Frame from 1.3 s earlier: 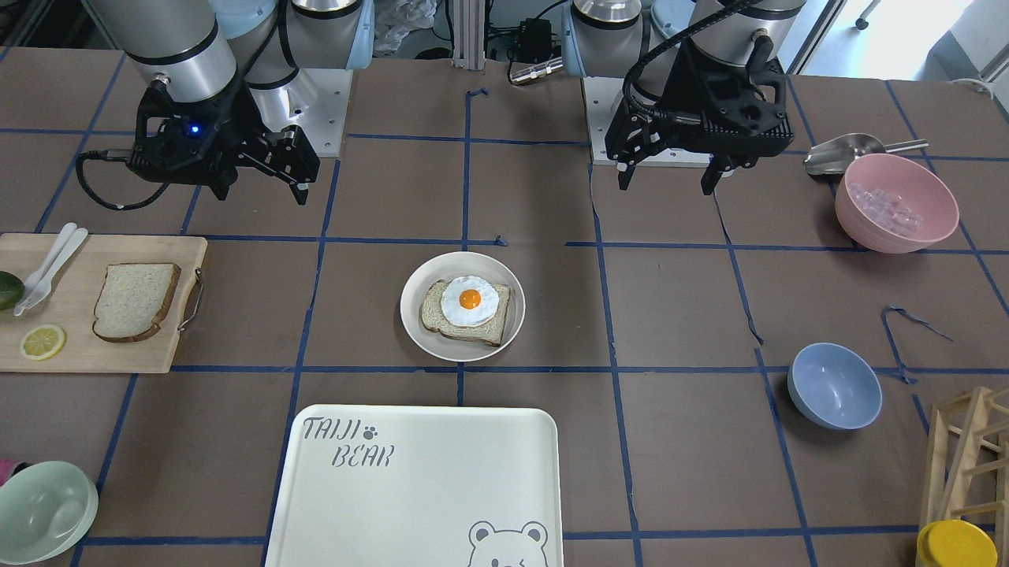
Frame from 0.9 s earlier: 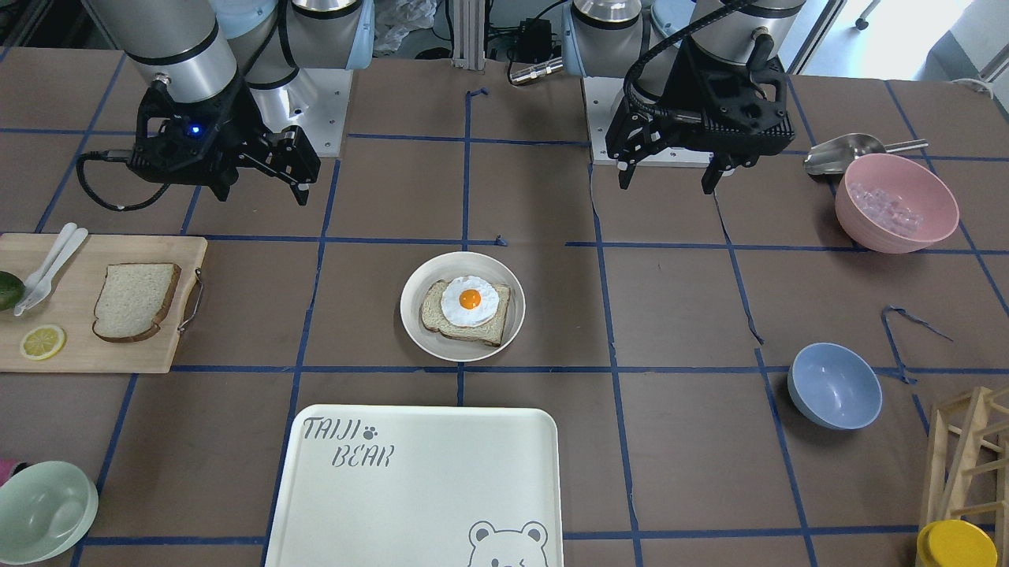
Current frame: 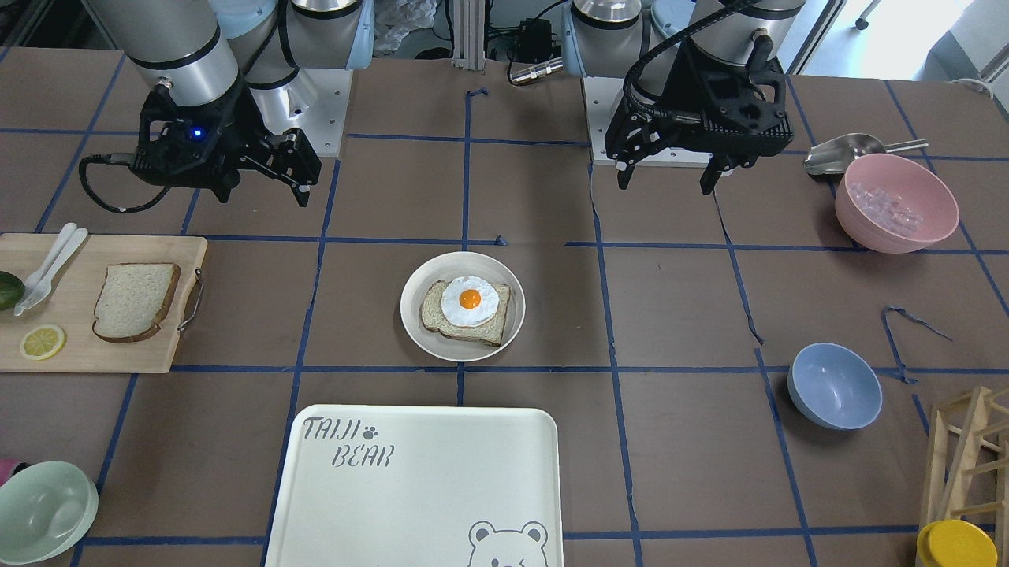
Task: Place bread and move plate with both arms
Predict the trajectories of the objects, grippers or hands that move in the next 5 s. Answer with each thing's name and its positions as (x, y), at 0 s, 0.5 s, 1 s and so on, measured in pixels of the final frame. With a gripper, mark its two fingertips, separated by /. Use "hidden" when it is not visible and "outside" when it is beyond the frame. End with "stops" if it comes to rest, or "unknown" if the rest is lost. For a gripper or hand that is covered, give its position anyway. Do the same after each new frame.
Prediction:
robot's right gripper: (303, 202)/(231, 198) (304, 200)/(231, 197) (304, 200)/(232, 196) (303, 200)/(231, 195) (302, 200)/(230, 195) (295, 204)/(224, 198) (241, 228)/(175, 212) (186, 278)/(131, 254) (166, 312)/(131, 294) (170, 328)/(137, 310) (164, 335)/(140, 320)

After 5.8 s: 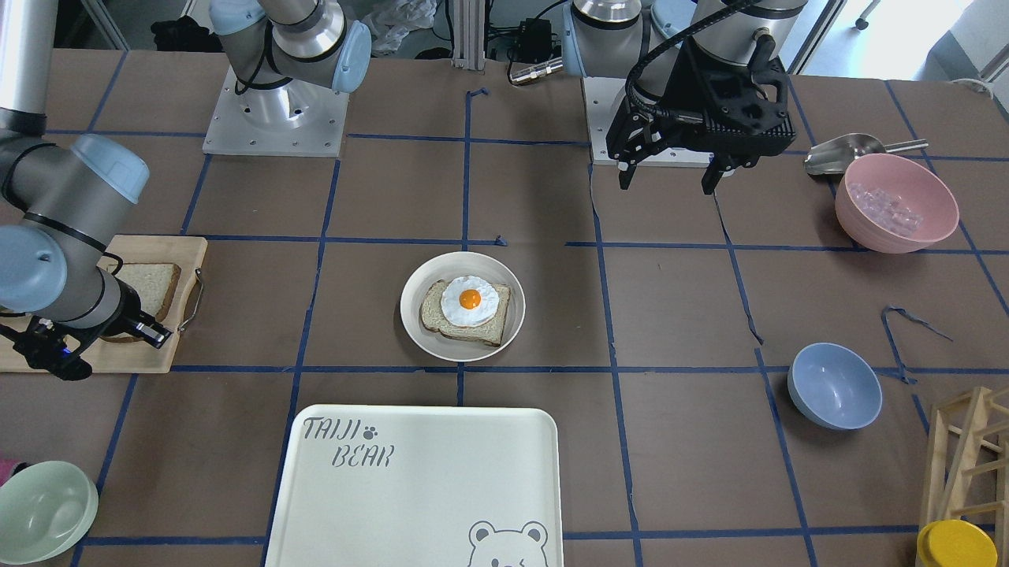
plain bread slice: (136, 301) (134, 300) (133, 298) (130, 294) (125, 284) (167, 270) (312, 266) (462, 266) (466, 276) (471, 286) (470, 290)
robot's right gripper: (161, 335)/(137, 319) (156, 331)/(141, 322) (148, 326)/(146, 325) (138, 315)/(136, 314) (119, 291)/(117, 290) (206, 279)/(204, 278) (364, 272)/(362, 271) (454, 270)/(453, 269) (466, 273)/(465, 271) (469, 287)/(468, 286) (473, 307)/(465, 298)

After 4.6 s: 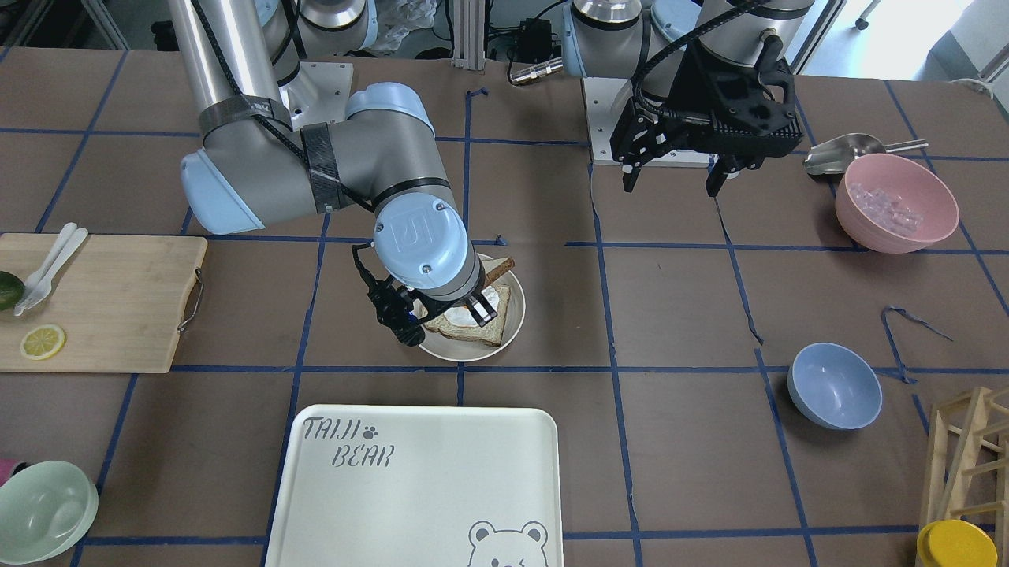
robot's left gripper: (707, 189)/(631, 186) (708, 189)/(631, 186) (708, 188)/(632, 186) (704, 187)/(629, 185) (673, 206)/(607, 206) (621, 254)/(566, 253) (590, 298)/(540, 297) (557, 318)/(509, 318) (548, 319)/(506, 318) (540, 318)/(512, 315) (526, 317)/(523, 316)
robot's right gripper: (470, 291)/(468, 289) (474, 313)/(463, 299) (461, 322)/(412, 285) (415, 291)/(347, 274) (391, 230)/(315, 231) (304, 230)/(223, 224) (270, 211)/(190, 201) (272, 209)/(192, 199) stops

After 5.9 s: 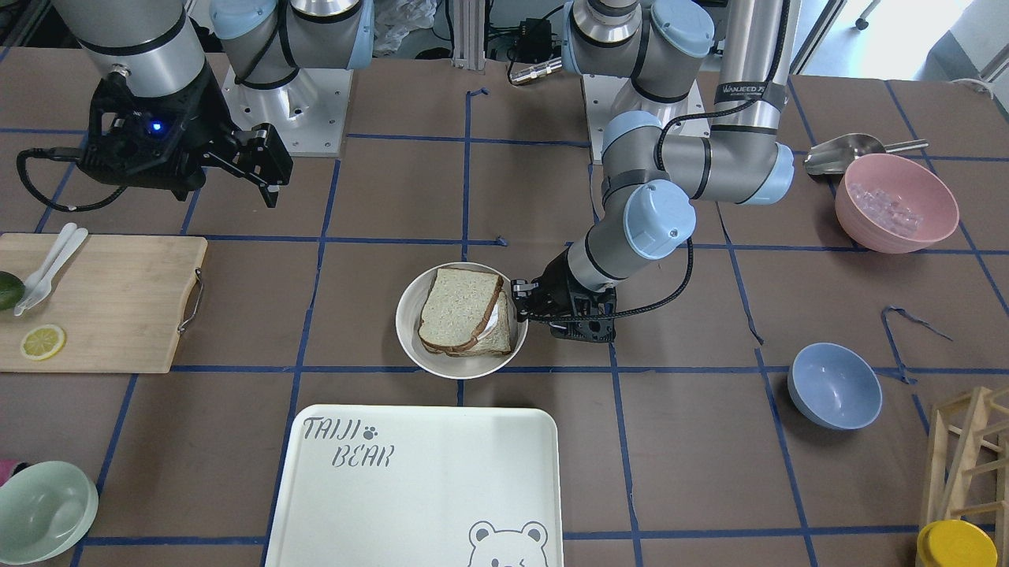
plain bread slice: (460, 309) (460, 339) (455, 397) (444, 454) (431, 484) stops
round white plate: (462, 320) (463, 350) (460, 409) (450, 464) (437, 492) stops
bread slice with fried egg: (468, 321) (471, 349) (468, 406) (458, 461) (445, 489) stops
robot's left gripper: (521, 318)/(519, 317) (526, 340)/(524, 340) (530, 400)/(528, 399) (522, 461)/(519, 462) (509, 484)/(507, 484) (507, 483)/(504, 483) (506, 480)/(500, 481) (534, 460)/(487, 462) (559, 358)/(503, 357) (595, 243)/(531, 238) (635, 191)/(567, 186)

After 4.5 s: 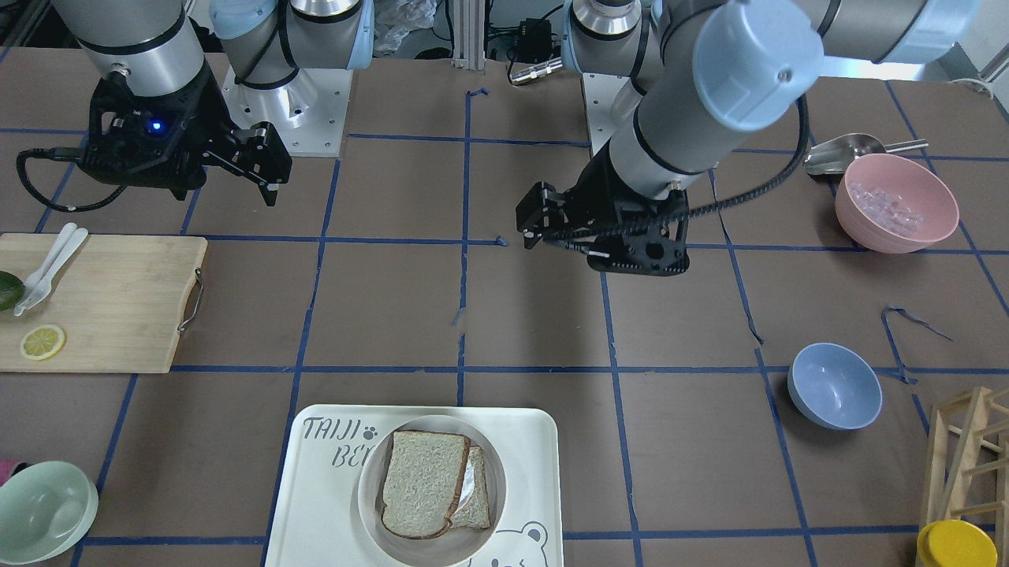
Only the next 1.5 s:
robot's left gripper: (592, 252)/(528, 247) (631, 191)/(563, 186) (691, 208)/(611, 202) (700, 214)/(619, 210)

